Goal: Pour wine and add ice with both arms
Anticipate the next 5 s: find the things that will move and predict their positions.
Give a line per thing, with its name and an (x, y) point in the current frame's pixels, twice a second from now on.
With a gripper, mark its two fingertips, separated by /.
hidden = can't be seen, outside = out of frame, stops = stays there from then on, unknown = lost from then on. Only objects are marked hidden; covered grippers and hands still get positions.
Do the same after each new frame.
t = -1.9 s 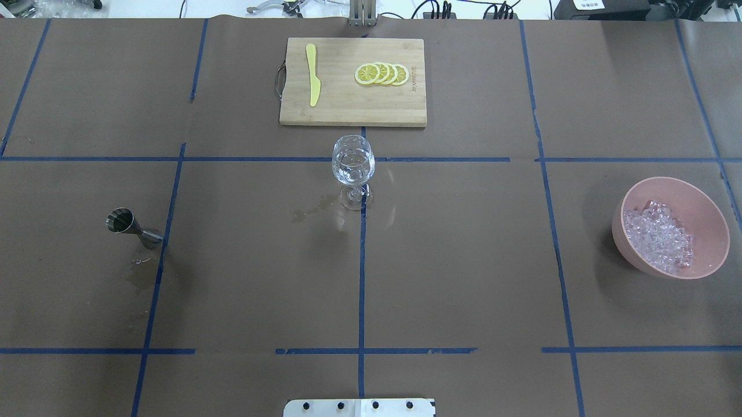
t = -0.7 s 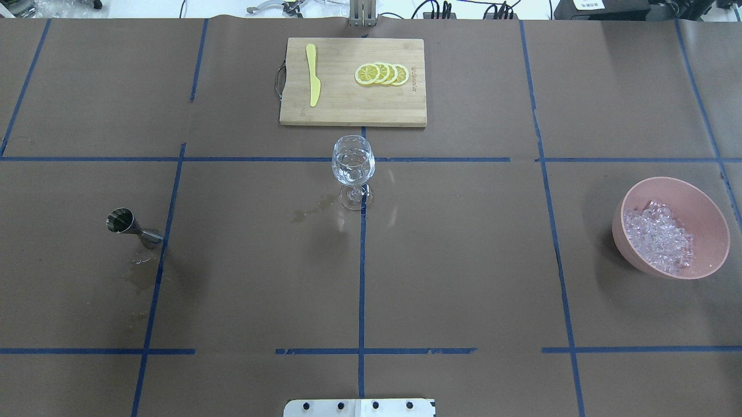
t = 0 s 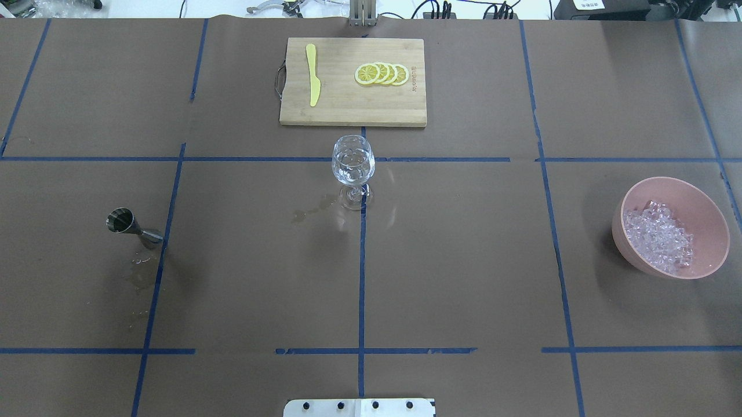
robot's left gripper: outside outside outside outside/(33, 115) (13, 128)/(58, 144) (47, 176)/(94, 187) (77, 205)/(123, 215) (95, 217)/(140, 227) (109, 224)/(152, 233) (116, 226)/(158, 236) (122, 227)/(164, 237)

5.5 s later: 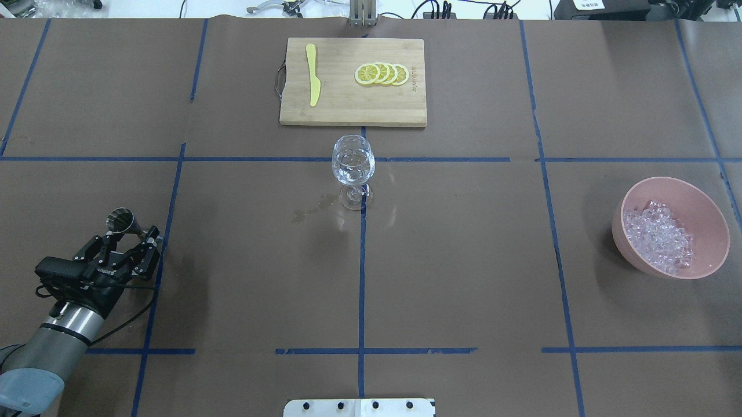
steel jigger: (133, 228) (132, 228) (130, 226) (127, 224) (127, 220) (149, 208) (172, 195) (205, 188) (251, 165) (273, 154) (304, 134)
robot's left gripper: (128, 224)/(157, 230) (135, 223)/(153, 227) (137, 224)/(148, 226) (135, 222)/(144, 224) (133, 217)/(142, 220) (148, 199)/(158, 204) (177, 187)/(184, 197) (223, 187)/(227, 198) (256, 170)/(260, 180) (294, 153)/(300, 163) (308, 140)/(315, 149)

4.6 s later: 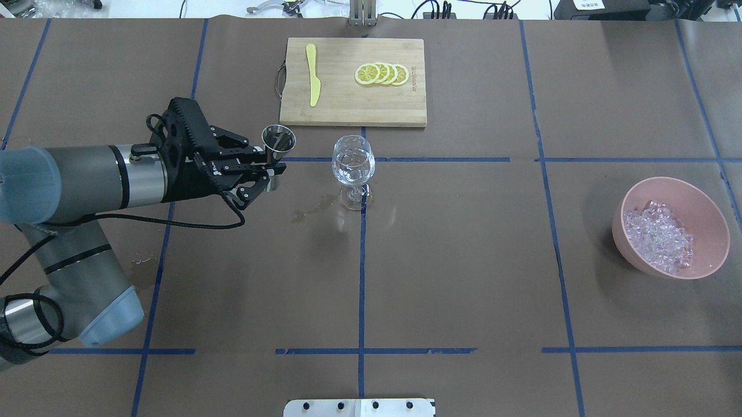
steel jigger: (276, 153) (307, 132) (317, 139) (321, 144) (324, 148) (327, 152) (326, 152) (324, 150) (323, 148) (323, 145) (324, 140)
robot's left gripper: (298, 151)/(303, 161) (309, 140)/(316, 149) (315, 150)/(322, 159) (320, 158)/(327, 167) (321, 159)/(328, 169) (318, 160)/(324, 170) (314, 161)/(320, 171) (313, 161)/(318, 171) (311, 154)/(316, 165) (303, 148)/(308, 160) (302, 138)/(305, 150)

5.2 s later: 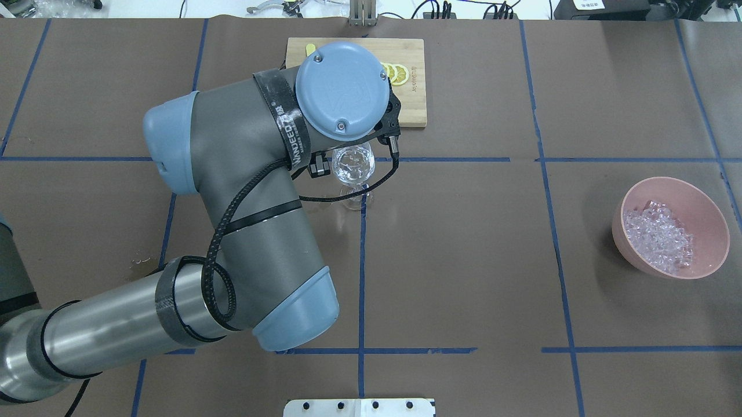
steel jigger: (325, 138) (319, 127) (313, 117) (296, 102) (248, 85) (169, 96) (107, 119) (108, 152) (123, 185) (128, 206) (132, 216)
robot's left gripper: (302, 134)/(305, 146) (303, 128)/(304, 140) (304, 121)/(306, 134) (288, 101)/(292, 114) (244, 89)/(251, 101) (175, 114)/(185, 122) (94, 110)/(106, 115) (118, 156)/(128, 158) (130, 187)/(140, 188) (135, 207)/(144, 208) (138, 218)/(148, 219)

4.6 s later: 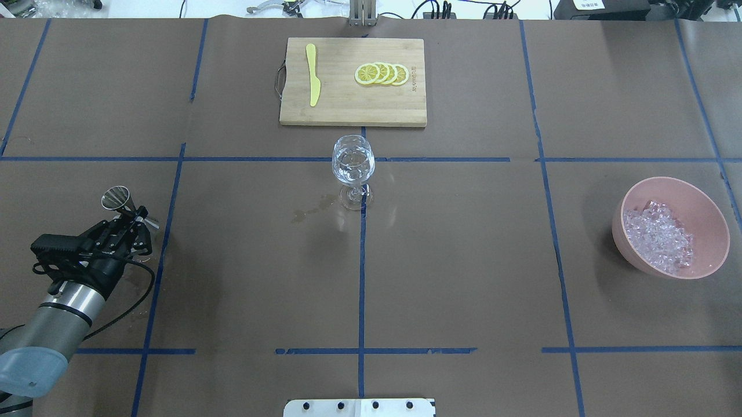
steel jigger: (129, 207) (133, 217) (137, 224) (136, 227) stops
robot's left gripper: (135, 208)/(145, 209) (139, 219)/(148, 220) (140, 223)/(150, 224) (141, 224)/(150, 225) (137, 227)/(154, 229) (119, 227)/(160, 232) (102, 216)/(145, 224) (102, 199)/(146, 210) (85, 164)/(130, 184) (17, 111)/(60, 143) outside

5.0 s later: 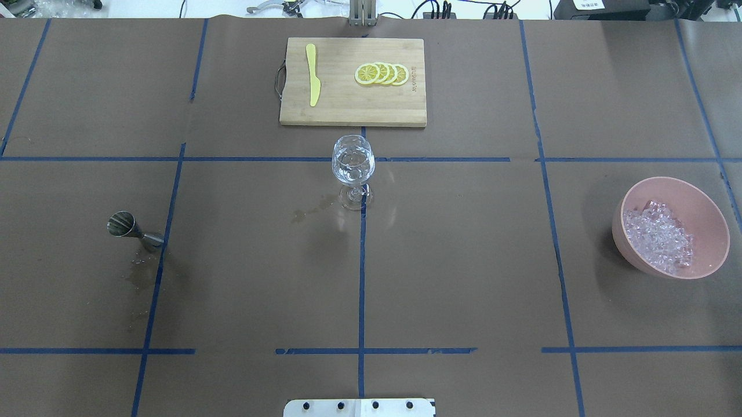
robot's right gripper: outside outside outside outside outside (698, 208)/outside (677, 222)/(722, 221) (656, 226)/(690, 223) (644, 226)/(675, 220) (643, 233)/(670, 228) (642, 238)/(664, 234)

